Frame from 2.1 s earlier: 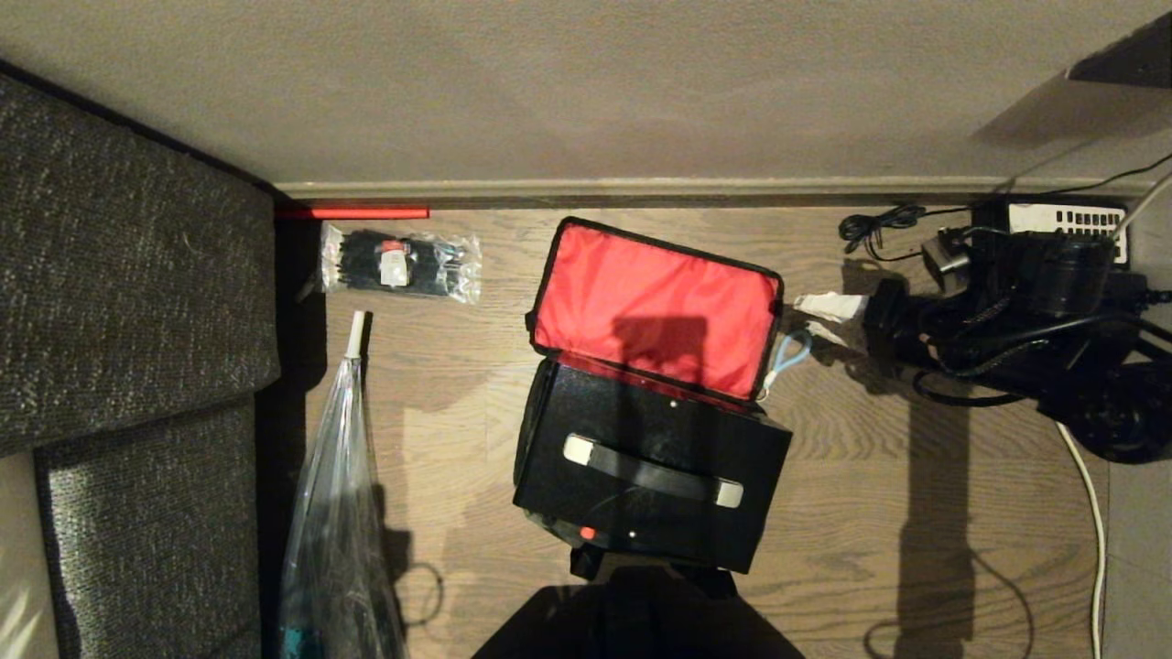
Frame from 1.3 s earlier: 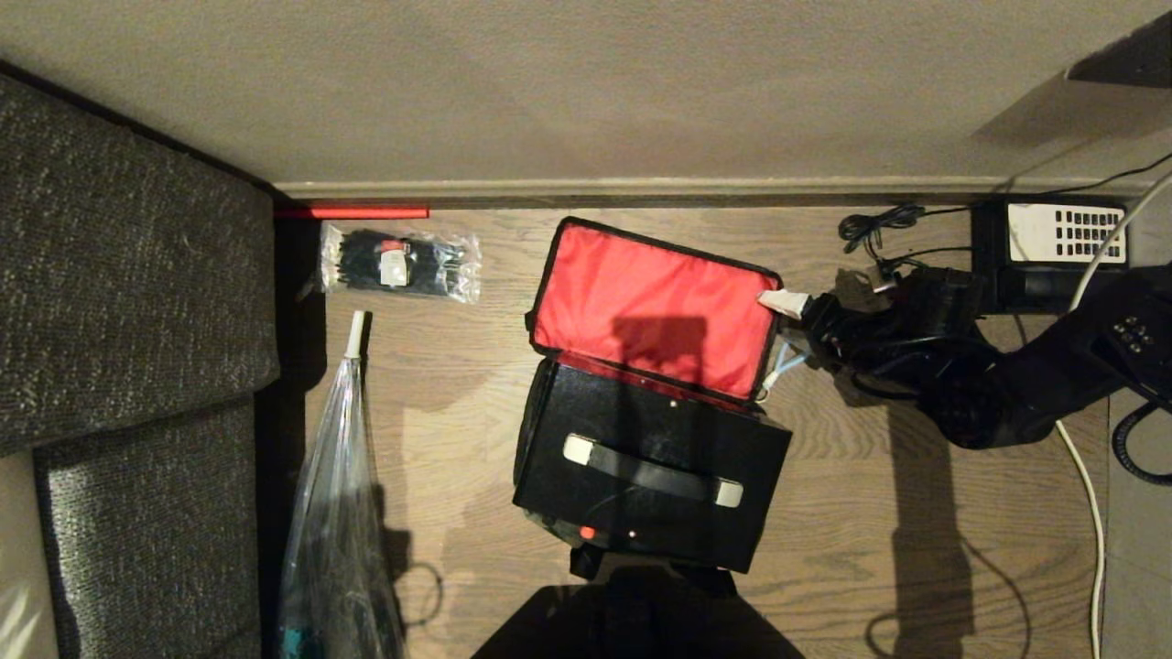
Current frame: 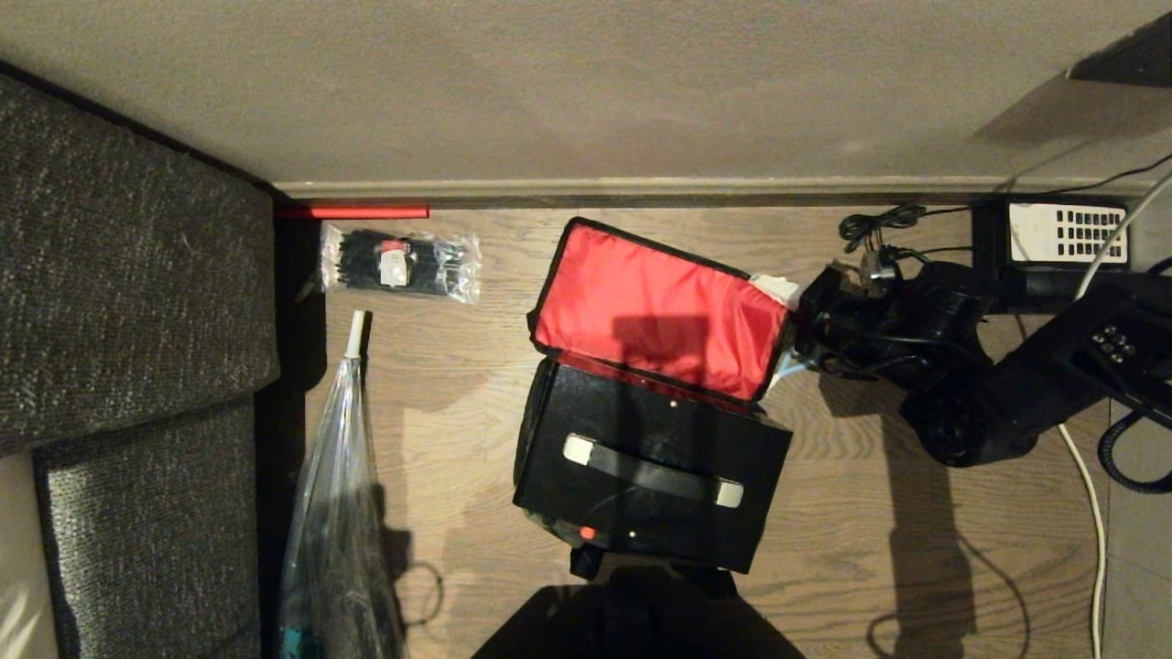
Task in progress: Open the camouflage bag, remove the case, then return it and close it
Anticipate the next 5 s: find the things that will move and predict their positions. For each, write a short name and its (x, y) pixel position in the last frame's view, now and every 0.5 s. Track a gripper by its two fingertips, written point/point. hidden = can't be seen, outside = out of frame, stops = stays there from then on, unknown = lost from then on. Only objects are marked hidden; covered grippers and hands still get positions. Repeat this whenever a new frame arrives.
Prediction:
camouflage bag with red lining: (652, 395) (659, 397) (678, 396) (698, 400) (706, 406) (715, 412) (720, 415) (720, 413) (720, 411) (722, 421) (726, 438)
black case with handle: (652, 467) (658, 464) (676, 459) (694, 460) (702, 463) (711, 465) (717, 465) (720, 460) (722, 456) (730, 461) (742, 472)
robot's right gripper: (756, 272)/(756, 275) (773, 277)/(773, 279) (810, 302)/(809, 304) (839, 317)/(837, 319) (837, 393)/(837, 393) (847, 408)/(846, 407) (885, 373)/(885, 372) (891, 385)/(891, 384) (872, 382)/(872, 381) (861, 351)/(862, 350) (866, 436)/(867, 434)

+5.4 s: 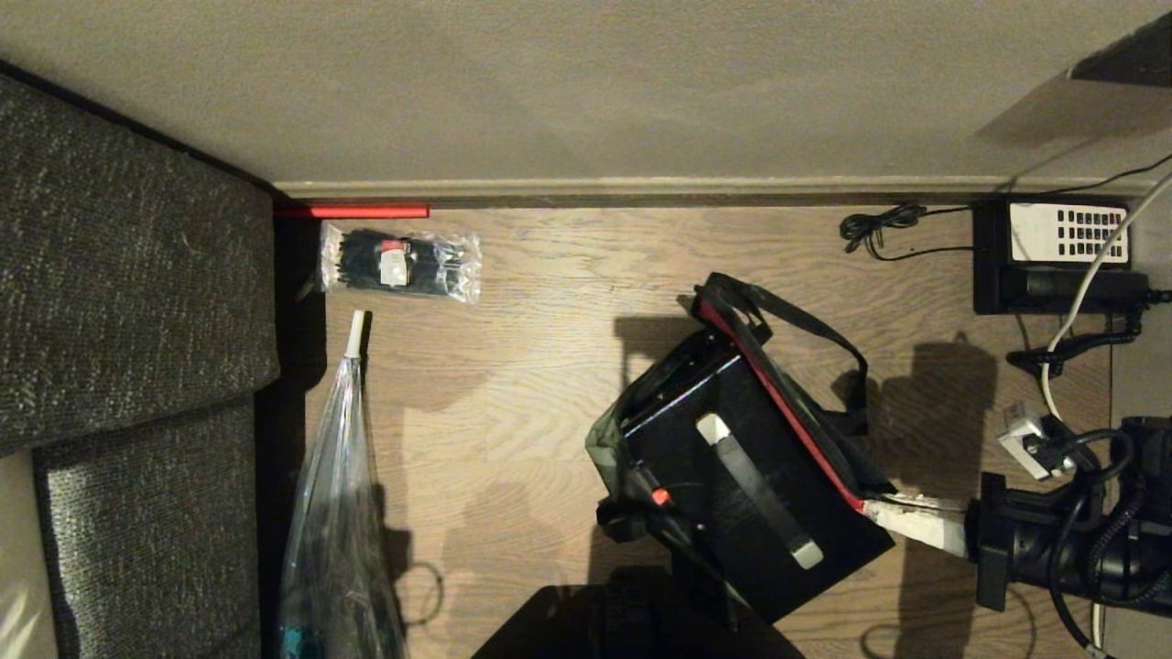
robot's right gripper: (869, 502)/(870, 498) (863, 516)/(864, 511) (827, 545)/(827, 539) (809, 570)/(809, 522) (793, 581)/(794, 512) (766, 546)/(774, 484) (758, 506)/(772, 456) (790, 506)/(805, 458) (832, 499)/(838, 454) (909, 522)/(899, 501) (1003, 577)/(1003, 575)

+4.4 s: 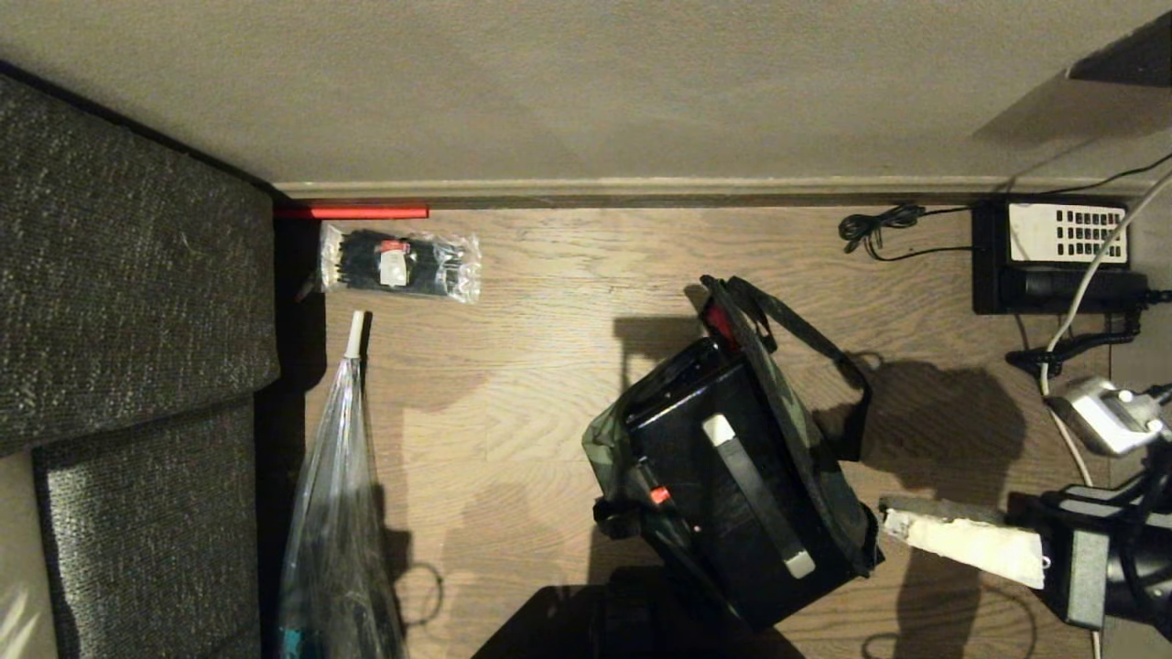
camouflage bag with red lining: (731, 456) (731, 456) (731, 456) (731, 456) (731, 456) (730, 457) (723, 469) (717, 484) (710, 499) (703, 514) (701, 532)
black case with handle: (749, 487) (749, 487) (749, 487) (749, 487) (749, 487) (749, 487) (742, 494) (734, 505) (727, 516) (719, 528) (715, 544)
robot's right gripper: (896, 513)/(886, 488) (976, 563)/(976, 562) outside outside outside outside outside outside outside outside outside

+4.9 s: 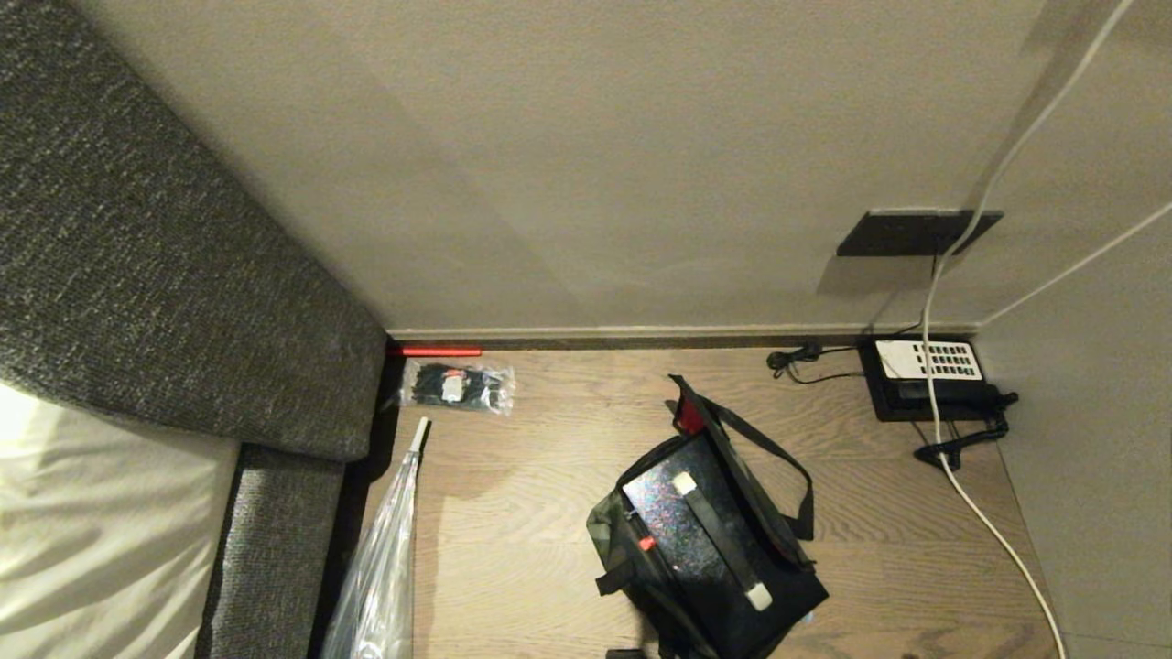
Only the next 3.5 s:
camouflage bag with red lining: (701, 527) (700, 544) (698, 564) (698, 586) (697, 608) (696, 624) stops
black case with handle: (716, 540) (713, 555) (710, 575) (709, 595) (707, 615) (705, 630) stops

